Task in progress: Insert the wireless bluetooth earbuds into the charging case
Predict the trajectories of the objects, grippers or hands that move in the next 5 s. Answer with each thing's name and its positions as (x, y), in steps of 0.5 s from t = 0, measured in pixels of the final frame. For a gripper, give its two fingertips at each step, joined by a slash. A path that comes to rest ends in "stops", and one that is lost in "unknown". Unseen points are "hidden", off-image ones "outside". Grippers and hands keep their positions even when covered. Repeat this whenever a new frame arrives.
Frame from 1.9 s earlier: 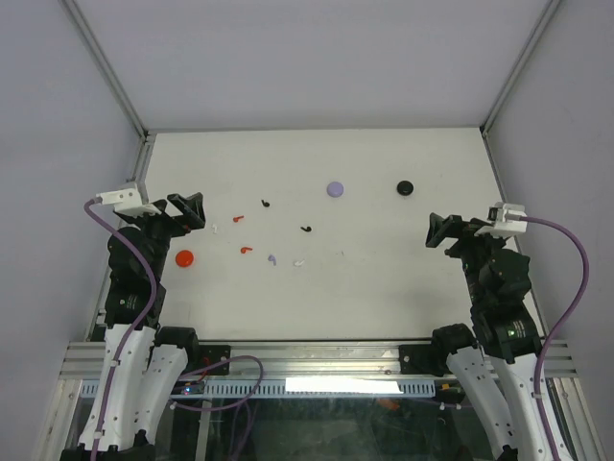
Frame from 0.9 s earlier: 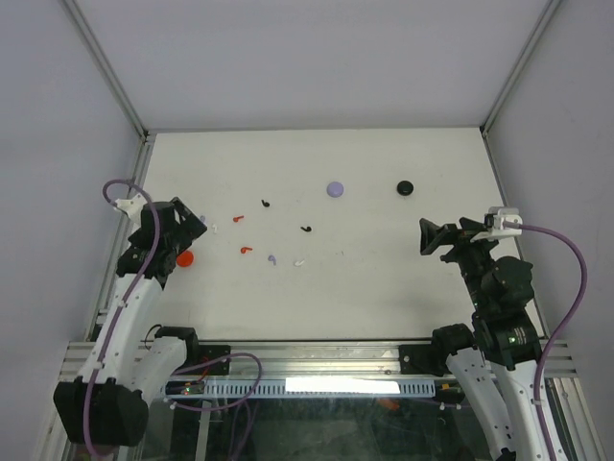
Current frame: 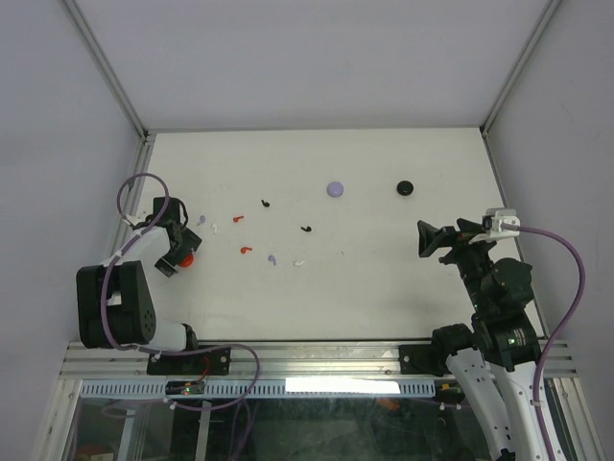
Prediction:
red charging case: (184, 258) (186, 258) (211, 238) hidden hidden (319, 229) (323, 229) (326, 231) (327, 235) stops
robot's left gripper: (175, 271)/(192, 251) (179, 264)/(190, 252) (201, 241)/(215, 233) (253, 219)/(270, 221) (302, 213)/(314, 227) (322, 219)/(327, 237) (327, 219)/(332, 237) (330, 222)/(334, 240) (331, 229)/(332, 247) (331, 234)/(331, 252) (316, 218)/(323, 248)
robot's right gripper: (420, 221)/(457, 219) (421, 221)/(458, 219) (408, 220)/(443, 218) (376, 229)/(404, 221) (349, 227)/(368, 218) (333, 229)/(345, 221) (326, 237)/(334, 231) (324, 236)/(328, 232) (326, 244)/(329, 240) (325, 248)/(328, 244) (326, 243)/(328, 238)

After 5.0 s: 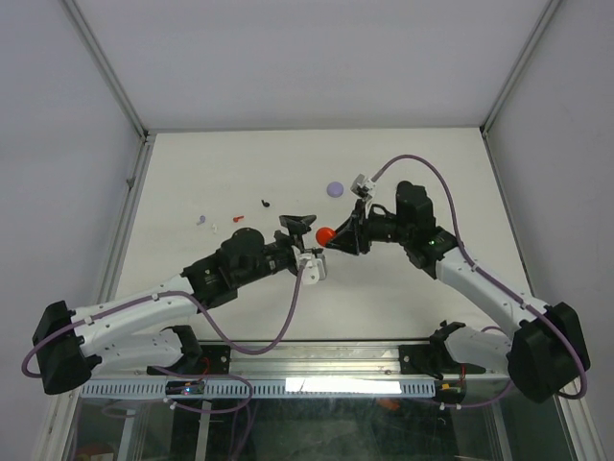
robot's left gripper: (316, 218)/(323, 248) (293, 204)/(309, 234) (307, 212)/(314, 236) (317, 224)/(319, 237) (319, 222)/(321, 230) (318, 216)/(321, 223) (314, 211)/(320, 220) (279, 202)/(297, 207) (253, 232)/(277, 227) (253, 238)/(277, 233) (251, 246)/(275, 242)

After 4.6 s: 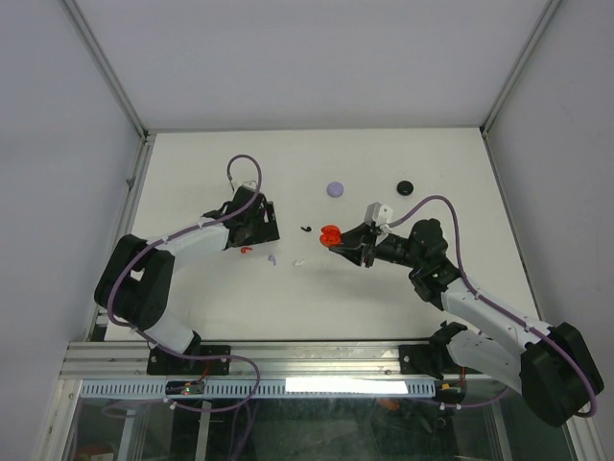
red charging case: (330, 236) (330, 236) (330, 236) (330, 236) (331, 236) (331, 237) (331, 237) (328, 234) (324, 215) (321, 206) (319, 205)
red earbud: (246, 250) (244, 251) (243, 252) (243, 252) (243, 252) (243, 252) (244, 253) (251, 231) hidden (291, 198) hidden
robot's left gripper: (252, 240)/(276, 236) (249, 248)/(274, 244) (242, 242)/(266, 241) (235, 242)/(253, 246) (241, 247)/(249, 250) (242, 250)/(249, 252) (245, 251)/(249, 252) (255, 224)/(259, 225) (268, 196)/(272, 196) (292, 194)/(295, 193) (302, 191)/(305, 190)
robot's right gripper: (329, 245)/(331, 239) (329, 245)/(331, 239) (329, 245)/(331, 239) (330, 246)/(332, 239) (330, 247)/(332, 240) (330, 247)/(332, 240) (330, 247)/(332, 241) (326, 244)/(329, 237) (321, 224)/(325, 218) (318, 211)/(322, 205) (315, 210)/(320, 204)

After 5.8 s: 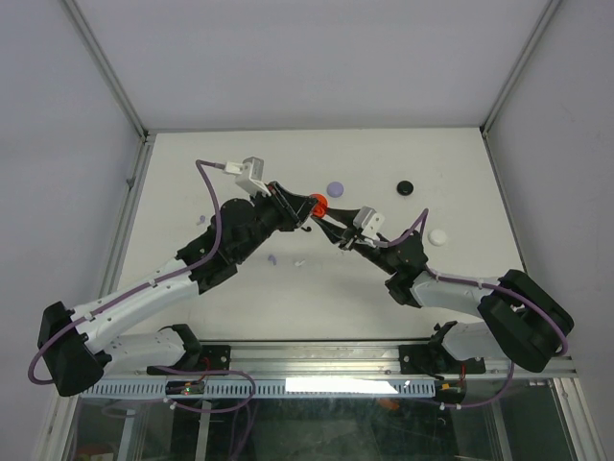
red charging case: (318, 206) (318, 206) (318, 206) (319, 207) (319, 207) (327, 211) (332, 216) (333, 220) stops
robot's left gripper: (313, 199)/(316, 199) (310, 200)/(314, 199) (311, 201)/(315, 201) (311, 201)/(316, 201) (305, 202)/(317, 200) (283, 202)/(302, 200) (236, 204)/(255, 198) (233, 208)/(252, 202) (240, 211)/(257, 207) (241, 217)/(256, 213) (242, 223)/(256, 221)
robot's right gripper: (312, 213)/(317, 206) (312, 212)/(317, 206) (312, 212)/(317, 205) (313, 212)/(317, 206) (314, 215)/(319, 209) (320, 217)/(325, 211) (327, 223)/(332, 217) (330, 229)/(334, 223) stops

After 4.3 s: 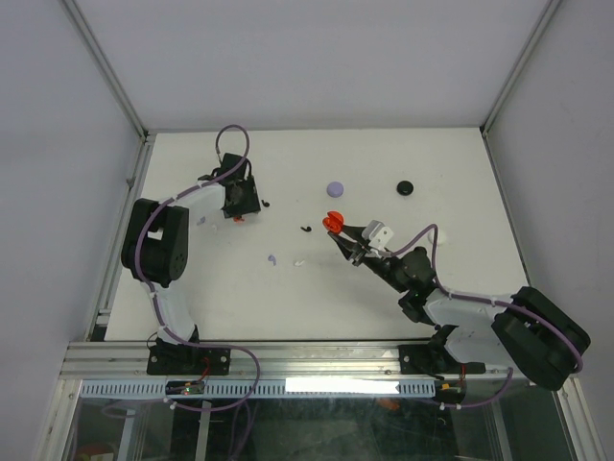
red charging case: (333, 222) (333, 222) (333, 223) (335, 225) (335, 225) (335, 226) (335, 226) (335, 226) (334, 222) (327, 214) (325, 211)
robot's left gripper: (241, 215)/(257, 212) (243, 223)/(257, 220) (237, 212)/(253, 210) (234, 210)/(250, 213) (230, 216)/(242, 219) (233, 218)/(242, 221) (237, 220)/(243, 222) (243, 219)/(247, 220) (258, 199)/(262, 200) (289, 198)/(293, 198) (314, 200)/(319, 201)
robot's right gripper: (329, 229)/(334, 224) (329, 229)/(334, 224) (329, 230)/(334, 224) (330, 232)/(335, 226) (331, 233)/(336, 227) (331, 233)/(336, 227) (332, 233)/(336, 227) (332, 233)/(337, 228) (330, 229)/(335, 224) (323, 221)/(328, 216) (319, 217)/(324, 212)

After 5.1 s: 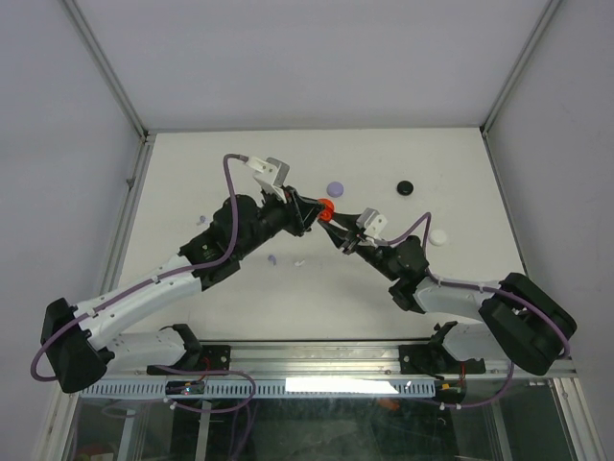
red charging case: (324, 210) (324, 210) (324, 209) (324, 210) (324, 211) (324, 212) (324, 215) (323, 217) (323, 217) (321, 219) (315, 225)
robot's left gripper: (320, 202)/(324, 204) (328, 211)/(332, 214) (324, 206)/(329, 208) (324, 208)/(329, 210) (325, 210)/(331, 214) (323, 209)/(337, 218) (312, 200)/(332, 212) (304, 200)/(324, 212) (304, 207)/(327, 218) (302, 204)/(325, 216) (294, 197)/(314, 206)
robot's right gripper: (319, 217)/(324, 211) (319, 217)/(324, 211) (319, 217)/(323, 211) (319, 217)/(324, 211) (319, 218)/(323, 213) (319, 219)/(323, 213) (323, 218)/(327, 212) (319, 225)/(323, 219) (319, 225)/(323, 219) (319, 225)/(323, 219) (315, 231)/(318, 225)

